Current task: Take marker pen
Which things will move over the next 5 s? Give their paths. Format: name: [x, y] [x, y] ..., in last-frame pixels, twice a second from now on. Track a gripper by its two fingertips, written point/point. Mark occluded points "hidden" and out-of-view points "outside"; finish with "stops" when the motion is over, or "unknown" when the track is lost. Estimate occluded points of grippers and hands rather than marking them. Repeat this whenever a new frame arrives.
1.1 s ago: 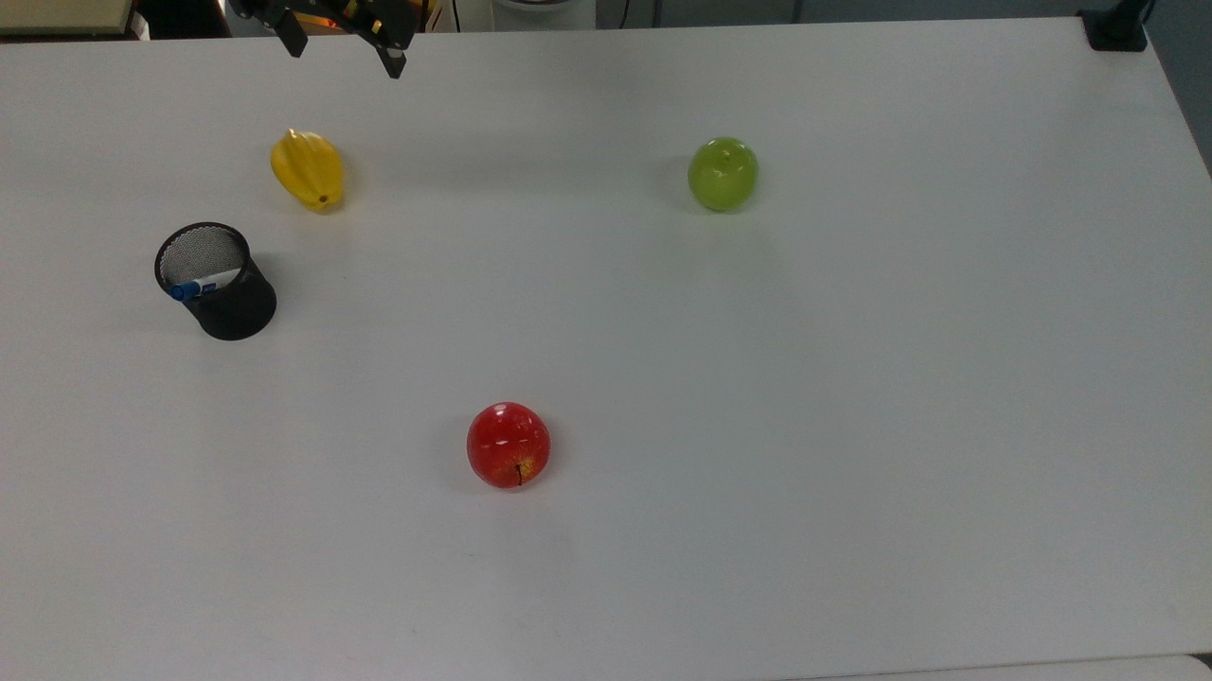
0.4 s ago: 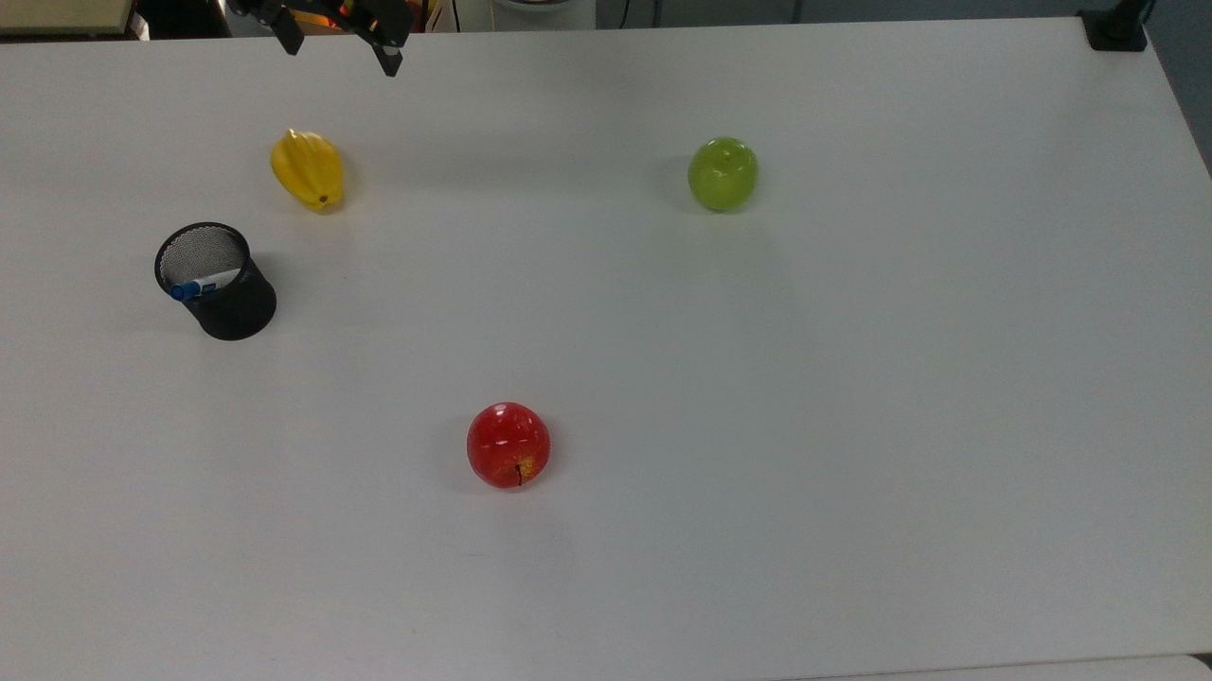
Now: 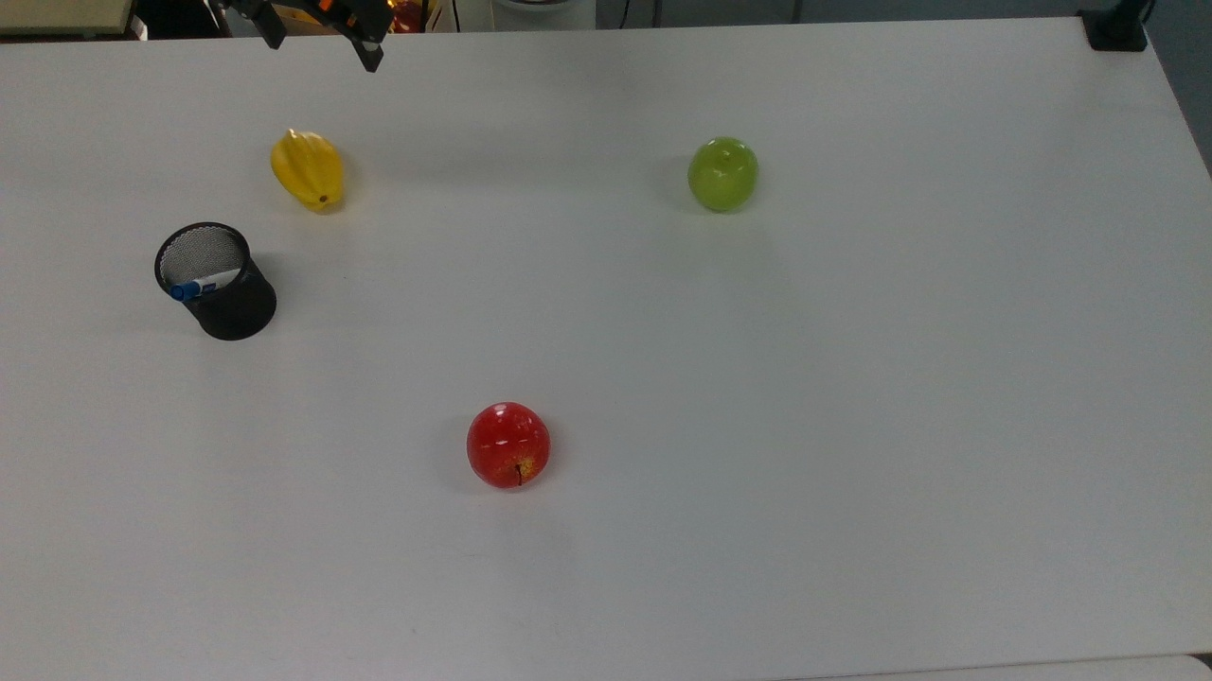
blue-capped white marker pen: [212, 284] [212, 284] [212, 284] [212, 284] [212, 284] [212, 284] [212, 284] [212, 284] [214, 284] [200, 277] [159, 254]
gripper: [284, 43]/[372, 64] [223, 37]/[306, 63] [154, 29]/[235, 56] [107, 95]/[183, 124] [100, 174]/[171, 205] [135, 239]/[209, 269] [152, 268]/[225, 296] [162, 289]/[205, 305] [167, 293]/[196, 304] [166, 294]/[181, 299] [108, 259]/[123, 265]

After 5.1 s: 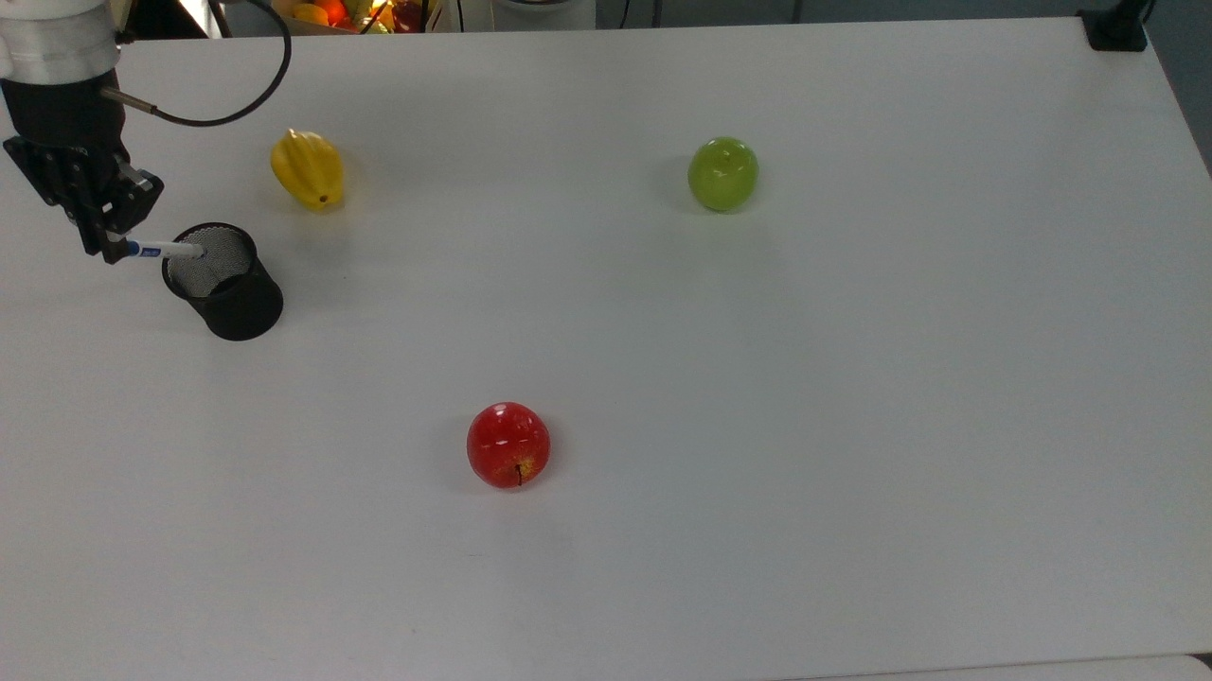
blue-capped white marker pen: [151, 250] [189, 188] [301, 133] [415, 111] [493, 127] [531, 156] [539, 177] stops
gripper: [102, 252]/[116, 258] [118, 183]/[133, 189] [255, 150]/[271, 153] [407, 132]/[423, 132] [485, 161]/[500, 160] [539, 190]/[553, 188] [539, 202]/[559, 199] [528, 216]/[566, 212] [487, 211]/[566, 211] [396, 126]/[484, 133] [363, 59]/[455, 68]

